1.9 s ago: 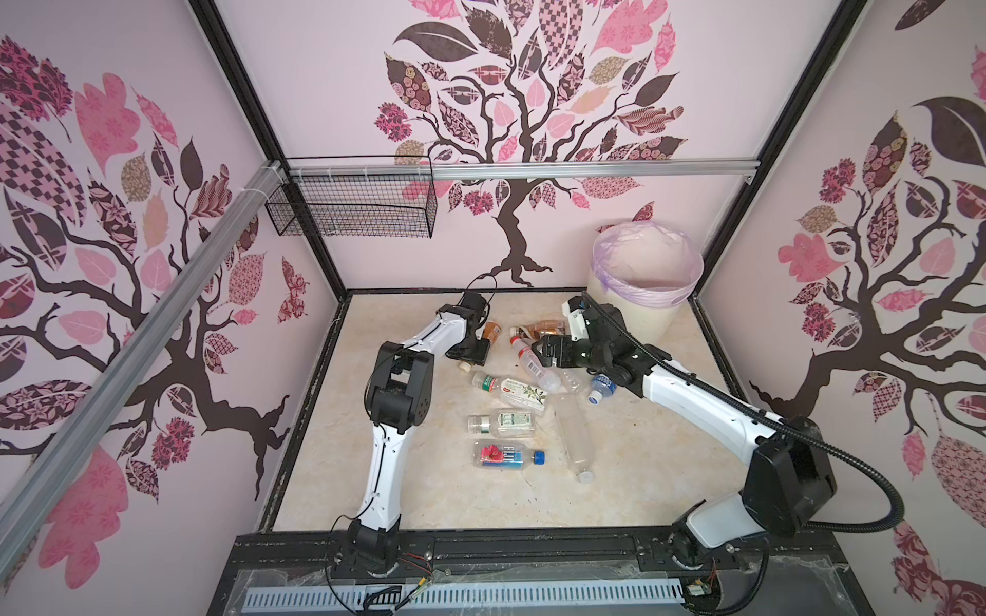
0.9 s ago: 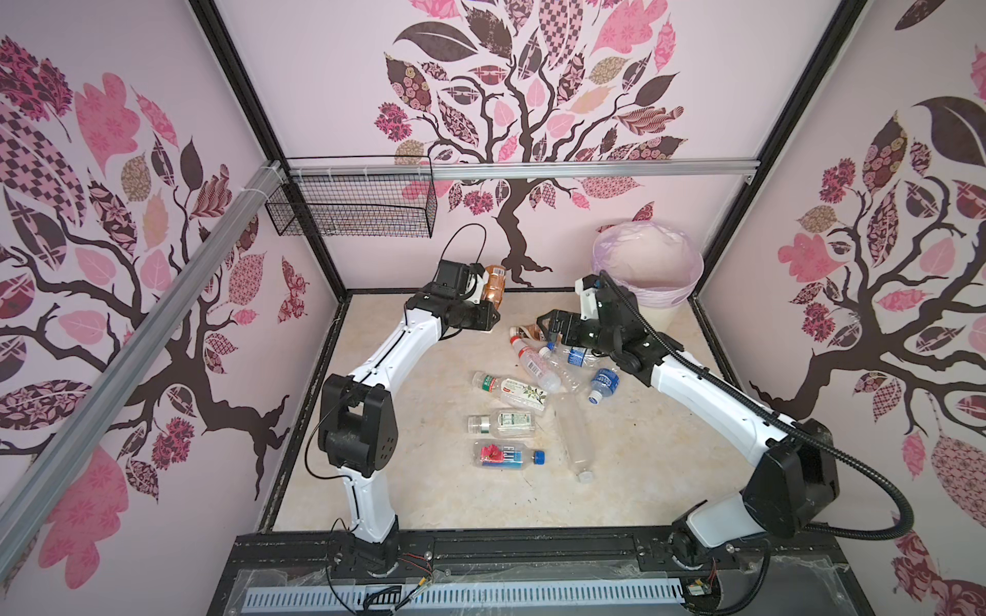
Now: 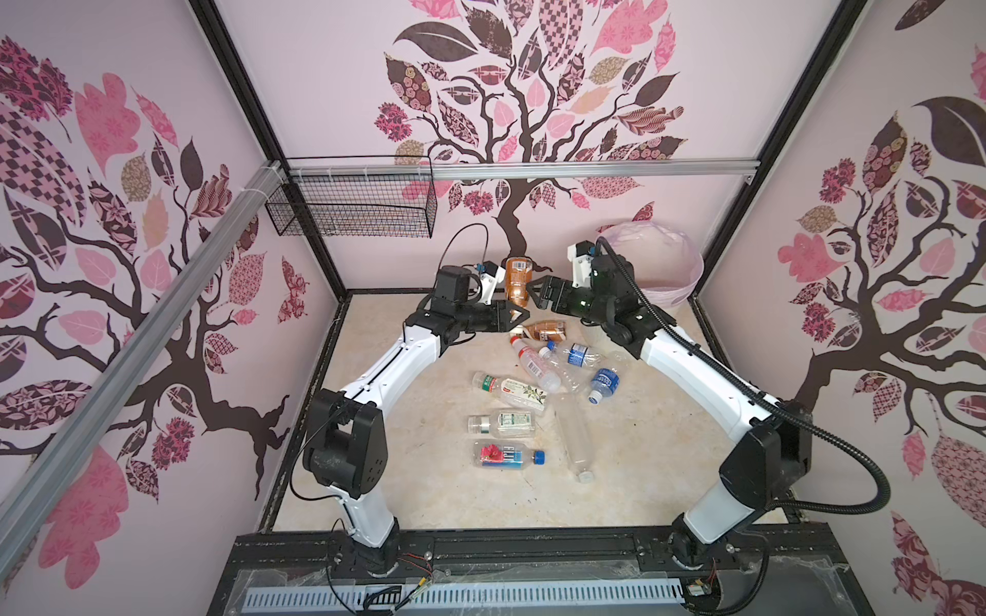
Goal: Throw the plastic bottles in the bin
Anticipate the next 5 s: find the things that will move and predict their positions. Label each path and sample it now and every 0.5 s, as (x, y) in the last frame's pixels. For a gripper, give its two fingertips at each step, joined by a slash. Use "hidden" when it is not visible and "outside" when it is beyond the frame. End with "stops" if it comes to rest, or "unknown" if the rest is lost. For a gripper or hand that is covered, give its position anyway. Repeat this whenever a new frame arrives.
brown coffee bottle: (518, 288) (524, 291) (527, 293) (554, 271) (570, 259) hidden hidden hidden hidden hidden hidden
robot's left gripper: (518, 315)/(527, 314) (524, 318)/(533, 318) (525, 320)/(536, 320) (520, 315)/(537, 316) (525, 307)/(555, 317) (547, 284)/(581, 303) (544, 293)/(577, 311) (543, 295)/(576, 313) (510, 301)/(545, 304) (460, 355)/(491, 338) (467, 392)/(490, 365)
robot's right gripper: (527, 285)/(554, 292) (518, 280)/(542, 288) (518, 277)/(533, 282) (525, 274)/(540, 278) (594, 202)/(611, 207) (713, 135)/(743, 142) (642, 201)/(687, 208) (653, 185)/(700, 194) (614, 219)/(659, 224) (549, 312)/(589, 305) (537, 356)/(574, 347)

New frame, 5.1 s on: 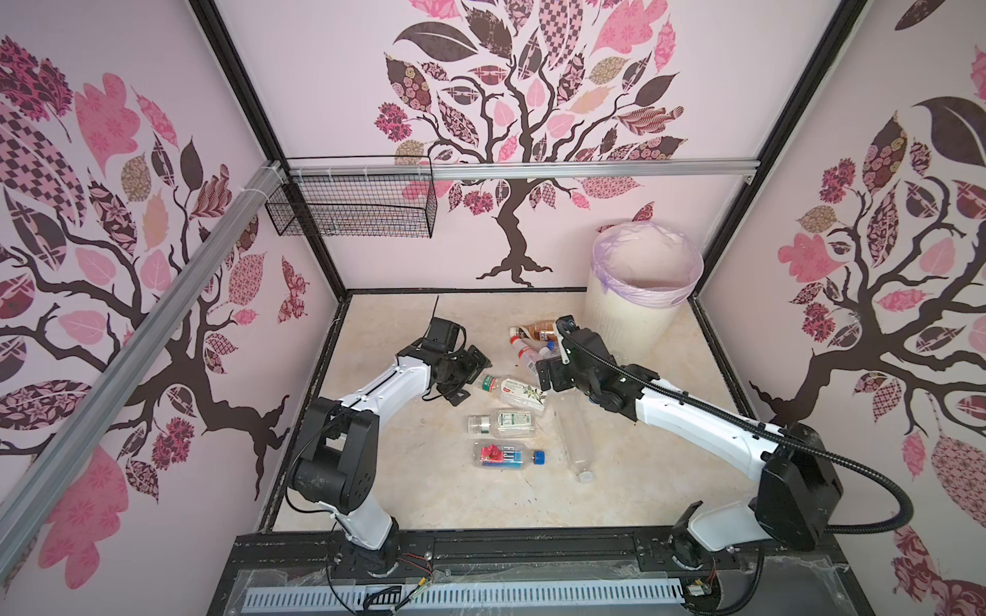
white-label bottle with green neck band: (513, 391) (513, 391) (513, 391) (513, 396) (512, 388) (505, 365) (506, 355) (508, 352) (507, 351) (508, 347) (526, 315)
robot's left gripper: (469, 393)/(490, 365) (476, 395)/(492, 367) (480, 395)/(492, 372) (484, 388)/(491, 375) (483, 379)/(490, 367) (479, 349)/(488, 338) (481, 330)/(493, 321) (485, 331)/(496, 321) (485, 328)/(497, 319) (479, 331)/(498, 313) (472, 314)/(498, 289)
robot's right gripper: (537, 365)/(574, 356) (540, 372)/(576, 363) (540, 375)/(576, 365) (540, 376)/(577, 366) (541, 377)/(577, 366) (534, 372)/(569, 360) (514, 376)/(547, 360) (502, 379)/(535, 362) (506, 375)/(528, 364) (507, 375)/(527, 365) (518, 352)/(538, 343)

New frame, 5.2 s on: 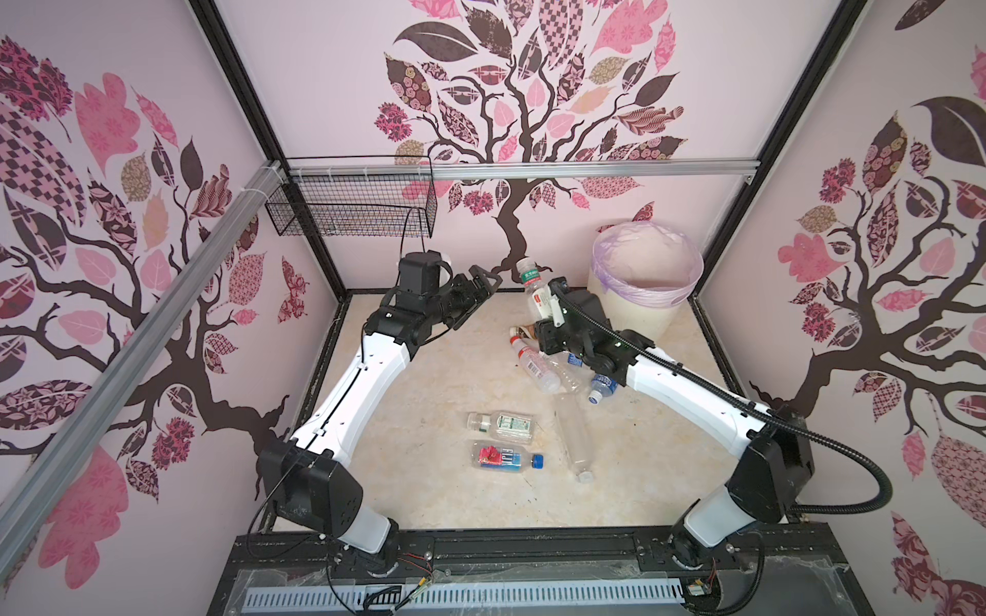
white-label bottle with green neck band: (538, 296) (630, 204) (652, 228) (653, 263) hidden hidden hidden hidden hidden hidden hidden
robot's left gripper: (476, 304)/(500, 279) (511, 278)/(536, 260) (524, 265)/(549, 249) (525, 268)/(551, 252) (527, 275)/(551, 257) (516, 302)/(543, 284) (473, 361)/(499, 334) (466, 410)/(486, 376) (470, 429)/(489, 394) (475, 432)/(497, 400) (499, 402)/(521, 374)
robot's right gripper: (535, 326)/(557, 320) (613, 239)/(641, 239) (678, 194)/(711, 197) (639, 237)/(681, 245) (654, 216)/(699, 226) (609, 240)/(652, 244) (561, 304)/(602, 295) (547, 346)/(586, 332) stops

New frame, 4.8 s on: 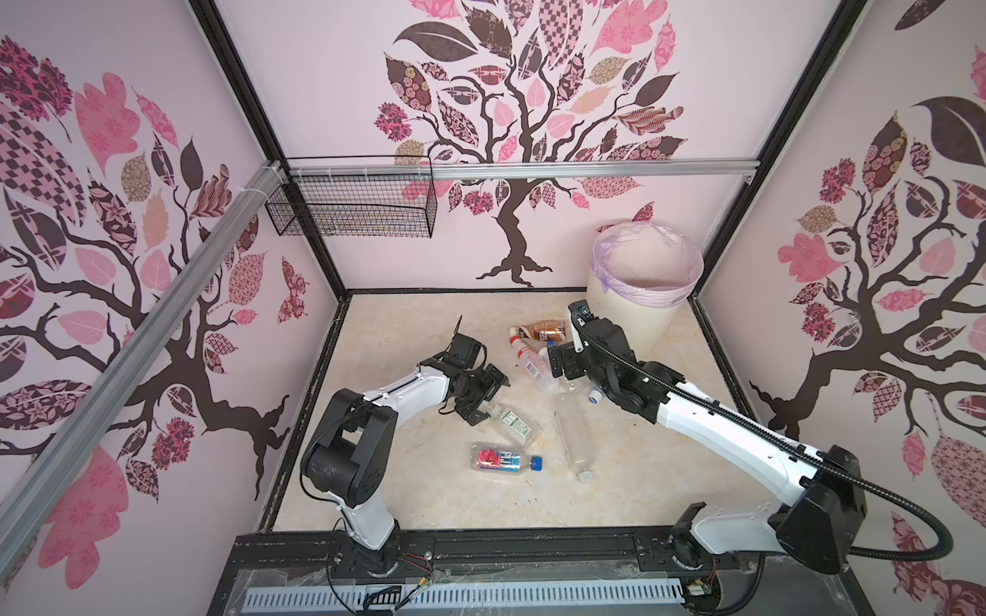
robot's left gripper: (487, 416)/(509, 386) (509, 393)/(532, 365) (502, 383)/(527, 358) (480, 390)/(509, 366) (480, 419)/(518, 409) (489, 431)/(528, 445) (487, 434)/(523, 452) (485, 443)/(520, 465) (481, 444)/(515, 468) (480, 444)/(512, 470) (475, 437)/(508, 460)
robot's right gripper: (548, 348)/(588, 336) (549, 353)/(588, 340) (550, 352)/(589, 340) (548, 350)/(588, 338) (551, 349)/(590, 338) (562, 340)/(603, 333) (571, 335)/(611, 331) (577, 336)/(618, 333) stops

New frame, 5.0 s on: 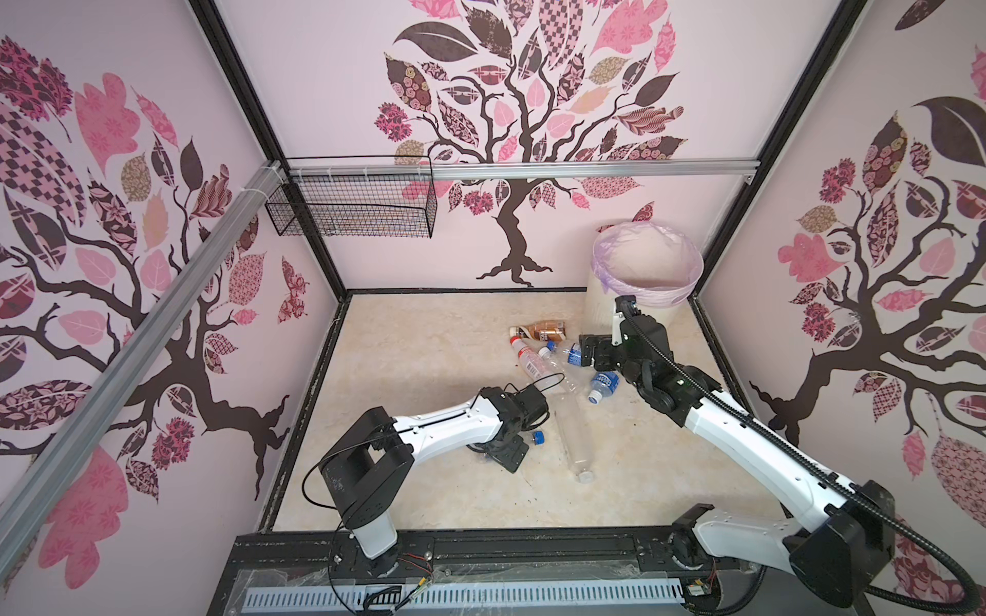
clear bottle with pale green label: hidden (508, 414) (506, 408) (504, 402) (503, 395) (499, 386) stops
blue-capped Fiji bottle: (507, 447) (512, 425) (515, 411) (516, 407) (517, 403) (519, 381) (517, 347) (522, 332) stops
robot's left gripper: (475, 437)/(508, 460) (483, 423)/(518, 439) (487, 401)/(523, 412) (492, 409)/(525, 418) (500, 409)/(523, 415) (506, 386)/(528, 388) (508, 353)/(526, 350) (511, 336)/(526, 334) stops
robot's right gripper: (581, 337)/(621, 336) (581, 339)/(621, 337) (582, 337)/(623, 335) (582, 338)/(623, 335) (583, 339)/(623, 338) (583, 337)/(622, 338) (572, 315)/(608, 320) (542, 301)/(565, 313) (528, 291)/(542, 304) (519, 296)/(527, 303) (519, 296)/(525, 301)

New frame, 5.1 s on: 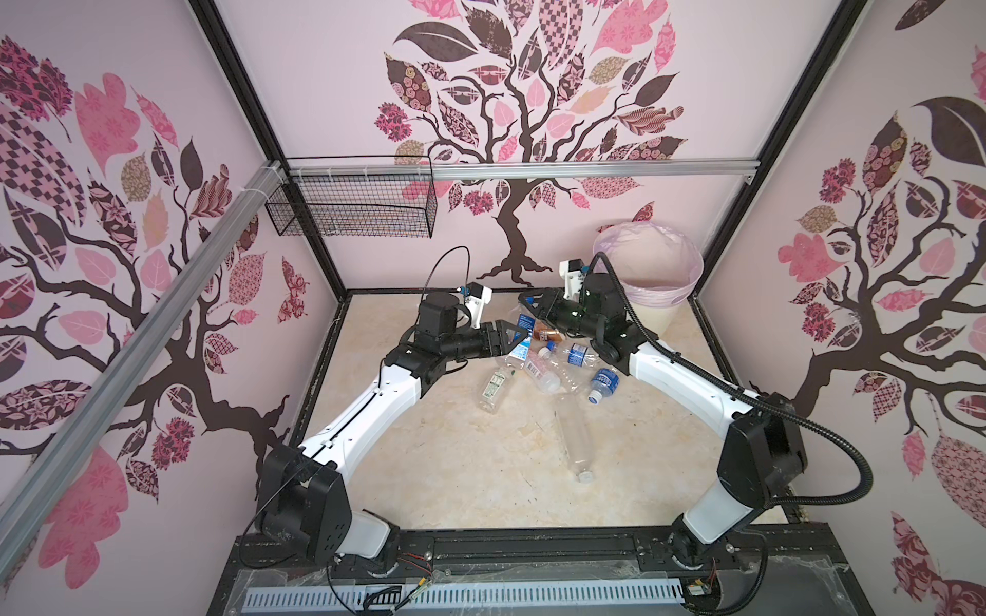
blue-capped Fiji bottle: (524, 328) (549, 301) (596, 272) (645, 251) (621, 268) hidden hidden hidden hidden hidden hidden
robot's left gripper: (508, 337)/(527, 333) (502, 337)/(529, 333) (542, 305)/(572, 308) (546, 299)/(577, 300) (544, 309)/(574, 310) (512, 320)/(544, 314) (473, 379)/(509, 373) (464, 397)/(500, 395) (465, 406)/(498, 406) (467, 404)/(499, 404) (469, 396)/(501, 399)
robot's right gripper: (520, 297)/(526, 302) (545, 269)/(552, 274) (648, 191)/(659, 196) (703, 162)/(722, 168) (658, 200)/(693, 210) (649, 210)/(691, 223) (566, 283)/(604, 285) (547, 333)/(583, 330) (549, 343)/(585, 340) stops

